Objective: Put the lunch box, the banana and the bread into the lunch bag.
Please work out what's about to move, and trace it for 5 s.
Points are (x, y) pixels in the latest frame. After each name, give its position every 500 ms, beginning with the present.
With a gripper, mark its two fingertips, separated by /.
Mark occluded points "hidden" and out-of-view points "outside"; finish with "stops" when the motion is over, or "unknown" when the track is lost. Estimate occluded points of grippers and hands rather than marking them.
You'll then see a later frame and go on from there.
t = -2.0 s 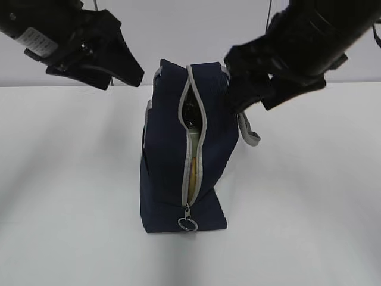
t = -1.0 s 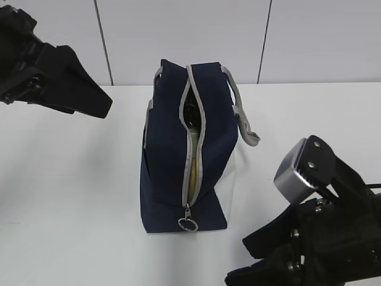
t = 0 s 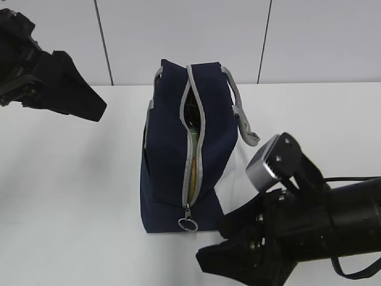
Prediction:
robot's left gripper: (79, 109)/(103, 113) (80, 109)/(102, 113) (79, 112)/(101, 116) (79, 112)/(101, 116) (79, 112)/(101, 116) (79, 113)/(101, 117) (79, 113)/(100, 118) (79, 113)/(100, 118) (81, 108)/(101, 113) (108, 106)/(127, 109) (144, 107)/(163, 97)
robot's right gripper: (202, 272)/(215, 237) outside/(202, 263) (189, 263)/(197, 238) (187, 248)/(190, 237) (190, 240)/(190, 240) (201, 236)/(201, 236) (200, 210)/(200, 210) (185, 166)/(185, 166) (189, 112)/(189, 112) (193, 85)/(193, 85) (188, 94)/(188, 94)

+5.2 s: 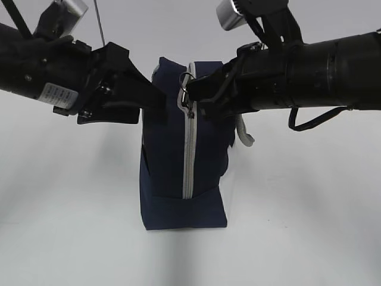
navy lunch bag: (185, 145) (185, 145) (185, 145) (185, 146) (185, 148) (184, 148) (183, 150) (182, 152) stops
robot's left gripper: (148, 116)/(168, 104) (150, 120)/(171, 107) (159, 129)/(169, 122) (162, 130)/(162, 129) (158, 137)/(159, 137) (158, 143)/(159, 143) (158, 150)/(158, 150) (151, 154)/(154, 153) (136, 90)/(150, 71) (154, 82)/(167, 65) (149, 73)/(162, 59)
robot's right gripper: (188, 94)/(188, 94) (188, 94)/(188, 94) (188, 94)/(188, 94) (184, 84)/(184, 84) (183, 66)/(183, 66) (189, 45)/(189, 45) (180, 58)/(180, 58) (180, 59)/(180, 59) (181, 61)/(181, 61) stops

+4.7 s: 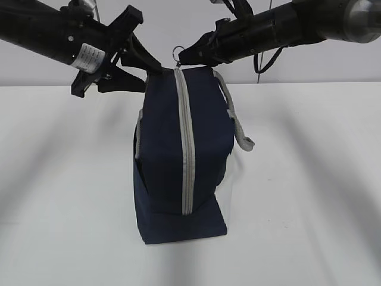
robot's left gripper: (152, 85)/(165, 70) (148, 78)/(162, 64) (163, 83)/(174, 73) (171, 82)/(171, 82) (174, 84)/(174, 83) (176, 77)/(176, 76) (174, 67)/(175, 67) (178, 64)/(178, 63) (168, 71)/(175, 66) (140, 68)/(156, 58) (81, 81)/(102, 75)
robot's right gripper: (182, 62)/(182, 62) (182, 62)/(182, 62) (181, 64)/(181, 64) (179, 62)/(179, 62) (179, 61)/(179, 61) (178, 76)/(178, 76) (188, 77)/(188, 77) (194, 88)/(194, 88) (191, 62)/(197, 59) (217, 48)/(224, 59) (238, 70)/(253, 80)

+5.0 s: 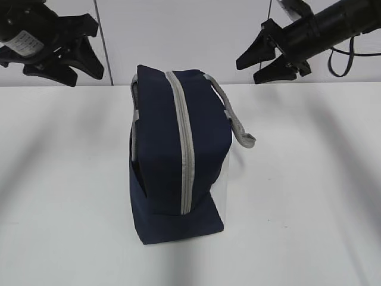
robot's left gripper: (81, 81)/(102, 75) (24, 105)/(50, 101) outside outside stops
robot's right gripper: (238, 70)/(253, 80) (243, 79)/(267, 80) (281, 104)/(311, 100) (372, 177)/outside outside outside stops

